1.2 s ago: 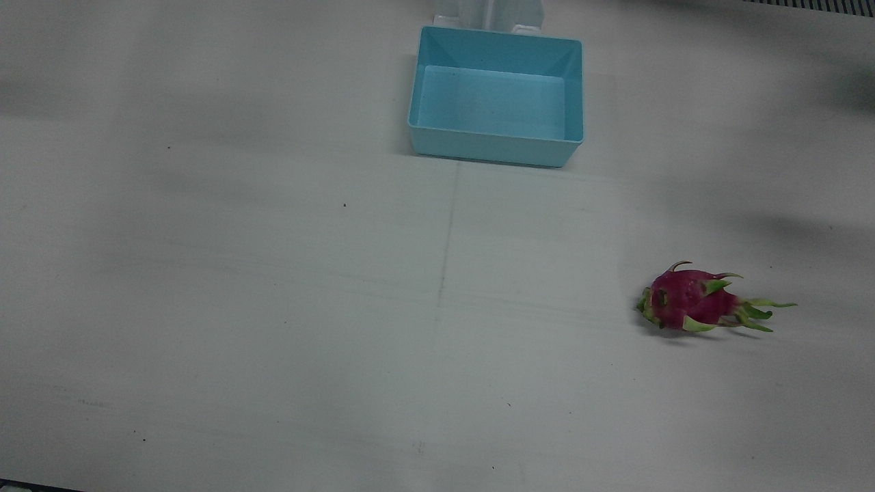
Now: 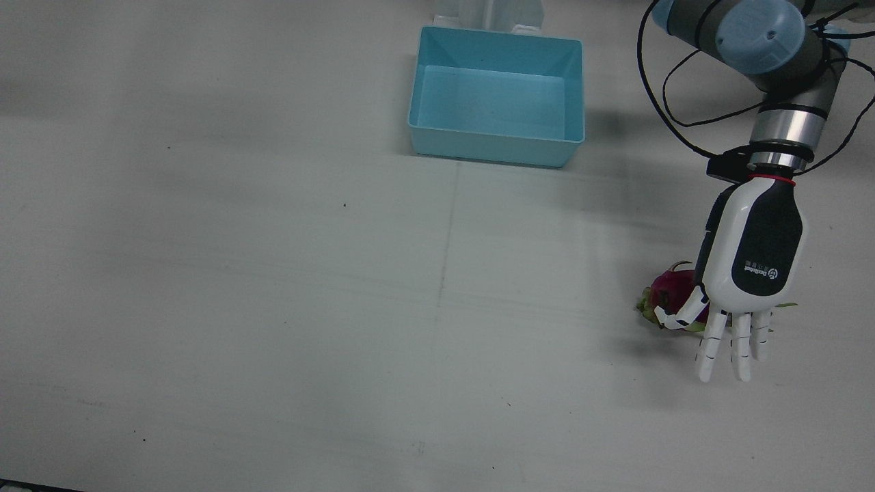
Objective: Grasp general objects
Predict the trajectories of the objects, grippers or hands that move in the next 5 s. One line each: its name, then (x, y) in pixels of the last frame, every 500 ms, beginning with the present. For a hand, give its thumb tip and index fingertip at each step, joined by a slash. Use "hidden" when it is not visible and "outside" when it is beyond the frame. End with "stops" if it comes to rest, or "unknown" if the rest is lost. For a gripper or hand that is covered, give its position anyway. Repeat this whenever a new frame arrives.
pink dragon fruit: (694, 301) (694, 298) (694, 296) (694, 294) (694, 293) (697, 288) (701, 280) (680, 260) (635, 230) (582, 158) (530, 52)
white five-fingered robot hand: (658, 310)/(704, 379) (651, 311)/(696, 377) (645, 311)/(688, 375) (639, 312)/(680, 373) (642, 311)/(681, 371) (650, 305)/(682, 353) (660, 297)/(681, 324) (640, 272)/(652, 293) (591, 232)/(596, 258) (538, 151)/(535, 181) (482, 39)/(476, 66)

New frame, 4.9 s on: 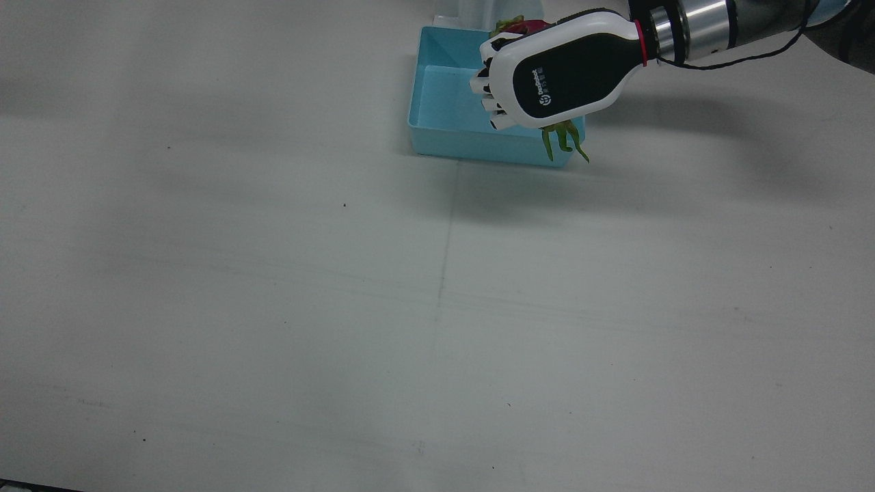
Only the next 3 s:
pink dragon fruit: (536, 64) (511, 18) (504, 0) (509, 0) (507, 33) (505, 67) (505, 86)
white five-fingered robot hand: (492, 48)/(485, 81) (455, 13)/(450, 25) (442, 0)/(435, 5) (444, 0)/(432, 9) (574, 99)/(547, 126) (706, 199)/(663, 244) (781, 256)/(729, 310)

